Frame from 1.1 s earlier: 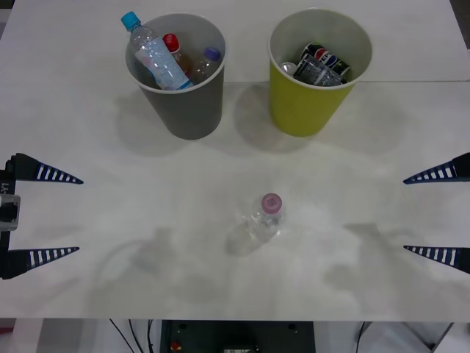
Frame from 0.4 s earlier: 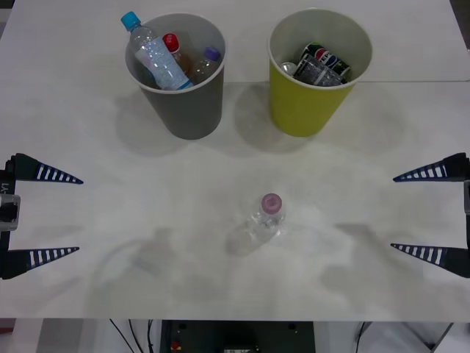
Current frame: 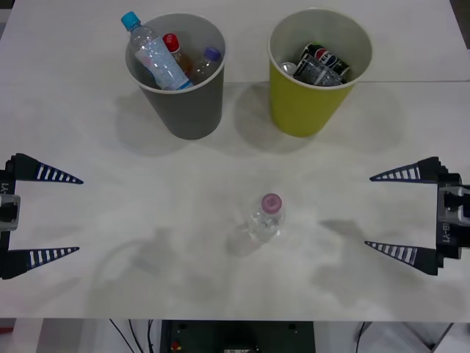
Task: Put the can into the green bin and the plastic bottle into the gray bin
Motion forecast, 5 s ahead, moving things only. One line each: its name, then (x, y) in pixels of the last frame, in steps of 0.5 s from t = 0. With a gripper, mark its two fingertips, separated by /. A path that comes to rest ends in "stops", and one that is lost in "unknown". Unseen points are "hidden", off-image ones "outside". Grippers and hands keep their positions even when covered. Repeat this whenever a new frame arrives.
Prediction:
clear plastic bottle with pink cap: (266, 218) (266, 218) (266, 218) (266, 218) (266, 218) (266, 218) (266, 219) (272, 216) (282, 207) (288, 198) (290, 174)
robot's right gripper: (370, 240)/(374, 181) (347, 242)/(353, 187) (313, 240)/(322, 190) (285, 240)/(293, 192) (265, 243)/(272, 194) (249, 244)/(259, 195) (250, 226)/(253, 212) (254, 217)/(255, 211) (266, 210)/(268, 204) (267, 201)/(270, 196) (270, 179)/(274, 174)

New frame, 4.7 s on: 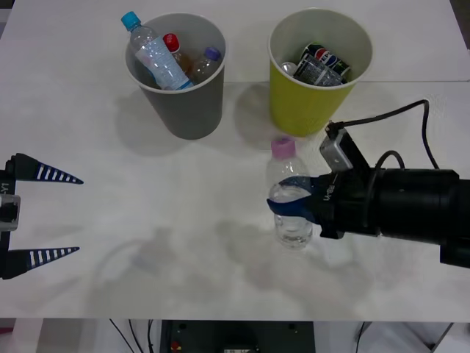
clear plastic bottle with pink cap: (289, 194) (290, 155) (283, 99) (235, 57) (191, 26) (161, 27) (167, 56) (181, 89) stops
plastic bottle with blue cap and label: (159, 58) (159, 58) (159, 58) (159, 58) (159, 58) (159, 58) (158, 69) (158, 83) stops
robot's right gripper: (270, 194)/(274, 189) (268, 157)/(272, 152) (263, 107)/(266, 101) (218, 47)/(222, 42) (161, 8)/(166, 3) (141, 12)/(146, 7) (125, 26)/outside (162, 37)/outside (225, 75)/(243, 28) (288, 119)/(290, 66) (332, 159)/(327, 101)

